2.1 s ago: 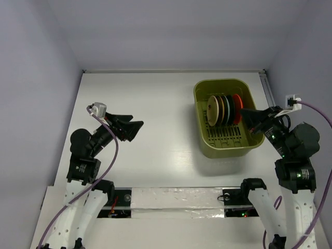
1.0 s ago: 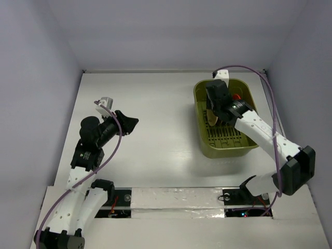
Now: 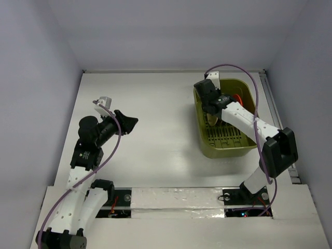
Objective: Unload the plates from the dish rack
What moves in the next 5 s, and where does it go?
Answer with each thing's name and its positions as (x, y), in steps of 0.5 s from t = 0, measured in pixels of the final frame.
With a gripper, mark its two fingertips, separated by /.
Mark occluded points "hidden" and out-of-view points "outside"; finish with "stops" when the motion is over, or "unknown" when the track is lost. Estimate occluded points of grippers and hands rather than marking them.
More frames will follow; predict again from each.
cream floral plate: (213, 110) (213, 110) (212, 109) (214, 102) (188, 104) (148, 129) stops
yellow patterned plate: (218, 110) (218, 110) (218, 110) (218, 110) (218, 110) (218, 110) (218, 110) (218, 110) (218, 109) (217, 107) (217, 103)
left gripper: (135, 118)/(138, 120) (135, 118)/(138, 120) (135, 118)/(138, 120) (135, 118)/(138, 120) (132, 116)/(135, 118) (128, 115)/(131, 116) stops
right gripper: (204, 109)/(214, 108) (208, 108)/(214, 108) (210, 107)/(213, 106) (213, 102)/(216, 102) (194, 105)/(196, 107) (151, 124)/(154, 127) (154, 125)/(156, 127) (186, 116)/(191, 118) (213, 110)/(220, 109) (215, 107)/(220, 107) (217, 104)/(220, 104)

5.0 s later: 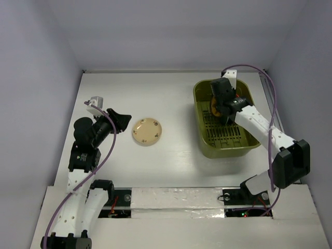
yellow patterned plate: (217, 104) (200, 98) (150, 121) (146, 130) stops
blue patterned plate: (224, 110) (224, 110) (224, 110) (224, 110) (224, 110) (224, 110) (224, 110) (223, 109) (218, 97) (200, 94) (148, 123)
right gripper: (216, 105)/(219, 105) (206, 102)/(209, 104) (161, 118)/(164, 121) (155, 125)/(158, 128) (159, 123)/(165, 126) (186, 113)/(194, 114) (213, 111)/(220, 111) (221, 109)/(225, 109) (222, 102)/(225, 103) (210, 101)/(212, 103) (158, 122)/(161, 124)

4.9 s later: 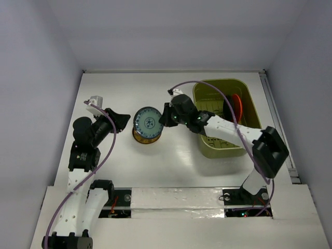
blue patterned plate: (148, 122) (144, 127) (148, 130) stops
black plate: (229, 109) (229, 109) (229, 109) (229, 109) (229, 109) (229, 109) (229, 108) (227, 96) (194, 91) (150, 122) (147, 130)
right gripper: (159, 121)/(162, 123) (154, 126)/(157, 128) (153, 128)/(161, 130) (171, 124)/(179, 125) (198, 116)/(206, 117) (225, 109)/(232, 109) (227, 107)/(230, 107) (230, 100)/(233, 100) (209, 99)/(211, 102) (164, 119)/(166, 122) (158, 124)/(161, 128)

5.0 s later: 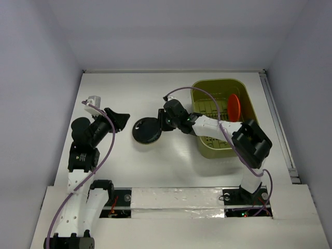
orange plate: (234, 109) (234, 109) hidden (234, 107) (233, 105) (215, 91) (159, 117) (142, 124) (144, 126) (147, 129) (147, 129)
right gripper: (158, 125)/(161, 128) (159, 123)/(167, 126) (221, 106)/(228, 107) (229, 106)/(235, 107) (230, 104)/(234, 104) (222, 100)/(225, 101) (170, 119)/(173, 121) (153, 124)/(156, 127) (151, 126)/(159, 128) (156, 123)/(167, 127) (216, 112)/(223, 129)

